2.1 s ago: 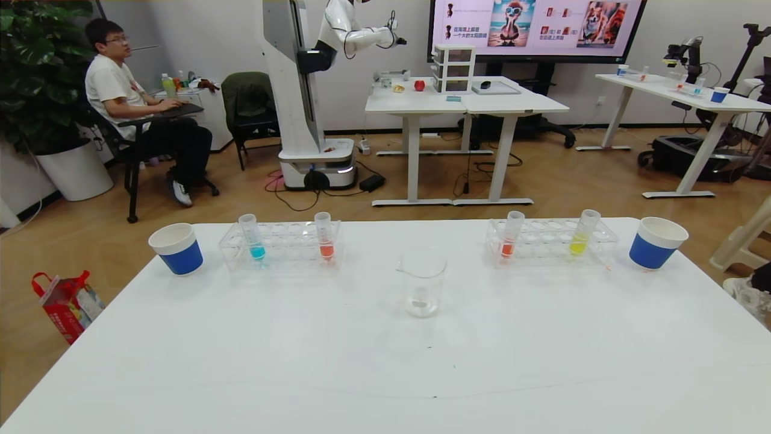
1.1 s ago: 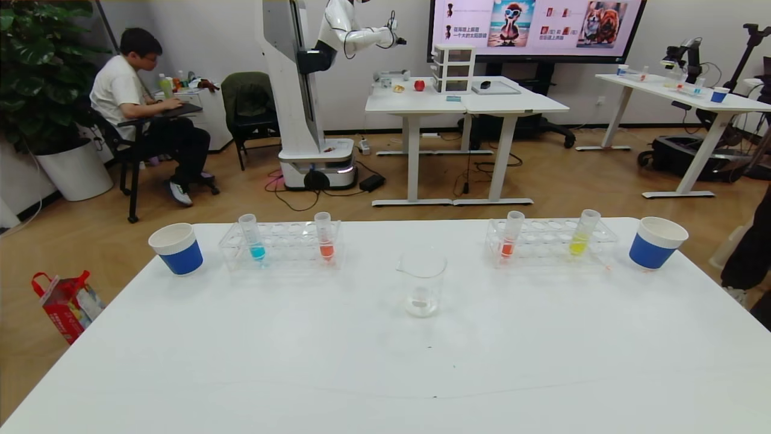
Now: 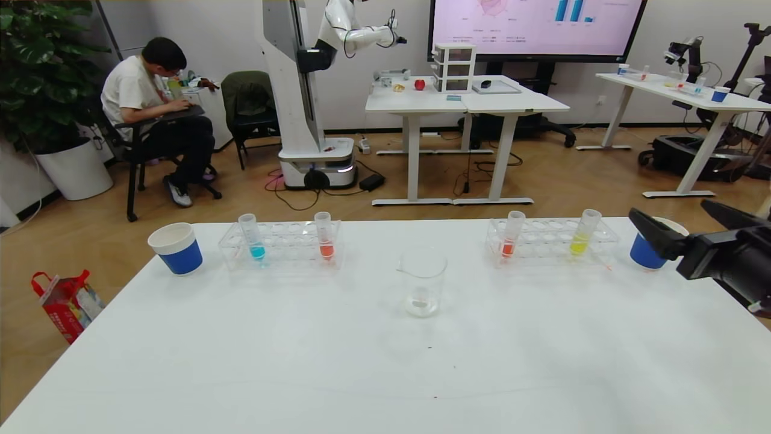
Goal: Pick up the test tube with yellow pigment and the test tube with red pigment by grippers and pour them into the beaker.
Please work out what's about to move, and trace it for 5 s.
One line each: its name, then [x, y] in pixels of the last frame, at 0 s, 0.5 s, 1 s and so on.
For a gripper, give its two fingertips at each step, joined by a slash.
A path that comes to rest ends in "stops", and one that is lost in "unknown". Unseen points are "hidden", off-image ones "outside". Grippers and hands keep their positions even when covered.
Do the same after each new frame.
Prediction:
test tube with yellow pigment: [584, 234] [584, 234] [584, 234] [584, 234] [584, 234] [586, 233] [590, 224] [598, 201] [573, 184] [500, 175] [465, 192]
right gripper: [630, 211]/[702, 203] [597, 217]/[658, 210] [564, 223]/[614, 217] [553, 216]/[601, 209] [557, 212]/[602, 206] [565, 211]/[594, 207] [573, 200]/[592, 197] [581, 176]/[600, 173] [554, 160]/[573, 155] [476, 157]/[495, 146] [438, 186]/[449, 168]

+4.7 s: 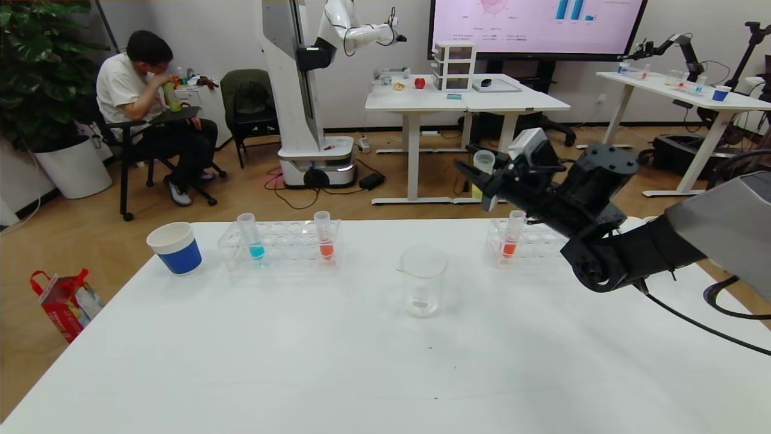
test tube with yellow pigment: [481, 176] [458, 200] [440, 210] [436, 206] [433, 204] [428, 205] [426, 201] [426, 199] [426, 202] [430, 201] [454, 184]
right gripper: [454, 163]/[470, 147] [430, 198]/[439, 178] [410, 214]/[416, 192] [405, 212]/[409, 191] [402, 214]/[404, 193] [398, 216]/[399, 196] [396, 214]/[397, 195] [395, 214]/[396, 195] [396, 216]/[397, 199] [400, 212]/[402, 194] [424, 179]/[432, 158]

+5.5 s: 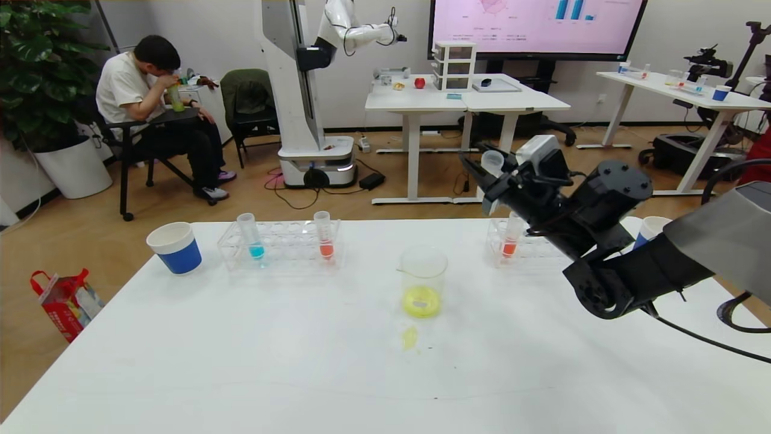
test tube with yellow pigment: [490, 182] [545, 186] [603, 189] [684, 184] [693, 201] [676, 220] [666, 229] [652, 237] stops
right gripper: [461, 158]/[481, 146] [518, 161]/[537, 153] [579, 163]/[599, 159] [670, 164]/[691, 160] [676, 176]/[696, 174] [662, 192]/[683, 190] [652, 198]/[682, 196] [639, 196]/[692, 195] [626, 177]/[679, 172] [617, 134]/[671, 126] [625, 110]/[683, 101]

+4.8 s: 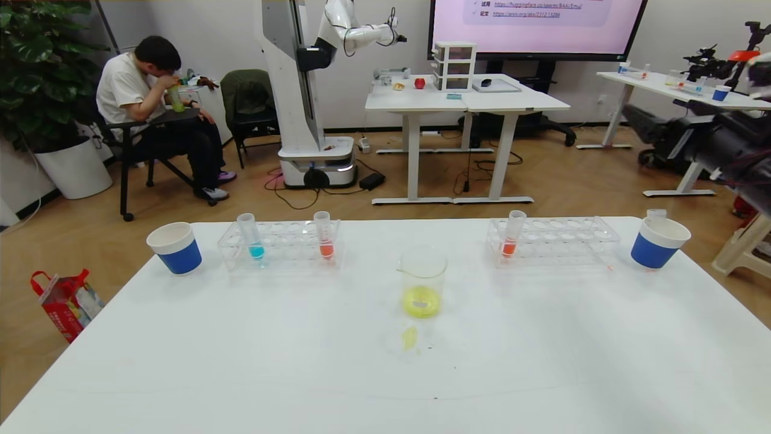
left gripper: outside outside outside outside outside outside outside [31, 213]/[125, 227] [136, 219]/[220, 228] [247, 224]/[322, 229] [284, 225]/[350, 228]

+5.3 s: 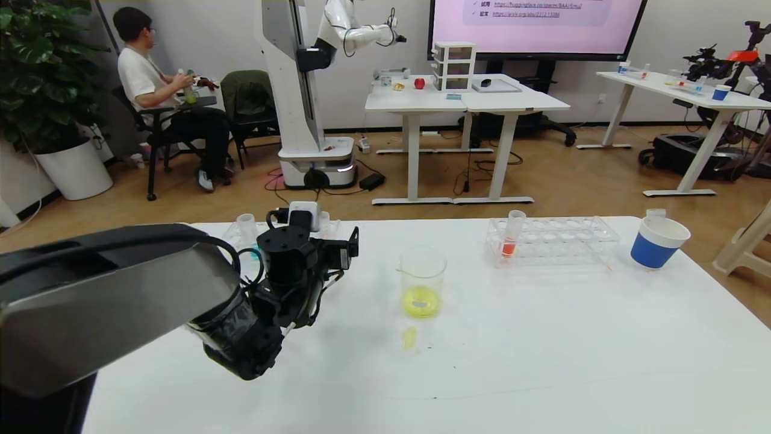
test tube with red pigment: [324, 237] [324, 237] [324, 237] [322, 233] [319, 219] [326, 204] [355, 207] [385, 209] [398, 210] [403, 211] [407, 211]
left gripper: [296, 225]/[357, 228] [293, 217]/[347, 217] [296, 219]/[345, 219] [305, 214]/[336, 213] [306, 199]/[329, 198] [315, 184]/[338, 187] [355, 188]/[372, 198] [395, 192]/[407, 209] [413, 196]/[420, 215] [420, 200]/[423, 220] [426, 205]/[425, 224]

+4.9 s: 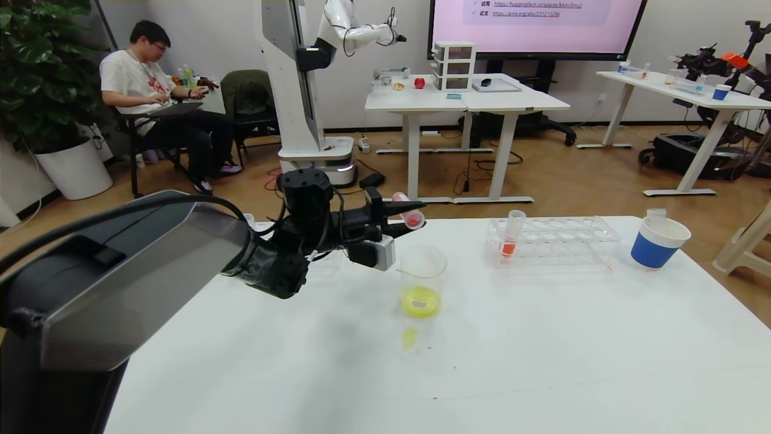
test tube with red pigment: [407, 211] [408, 212] [408, 213] [411, 213] [414, 213] [399, 202] [373, 187] [348, 191] [300, 185] [192, 177] [143, 183]
left gripper: [425, 204]/[425, 223] [426, 208]/[425, 226] [428, 212]/[424, 229] [431, 214]/[426, 231] [435, 217]/[429, 233] [412, 186]/[415, 203] [372, 155]/[390, 167] [337, 167]/[362, 170] [288, 162]/[312, 164] [179, 159]/[203, 159] [127, 165]/[151, 165]

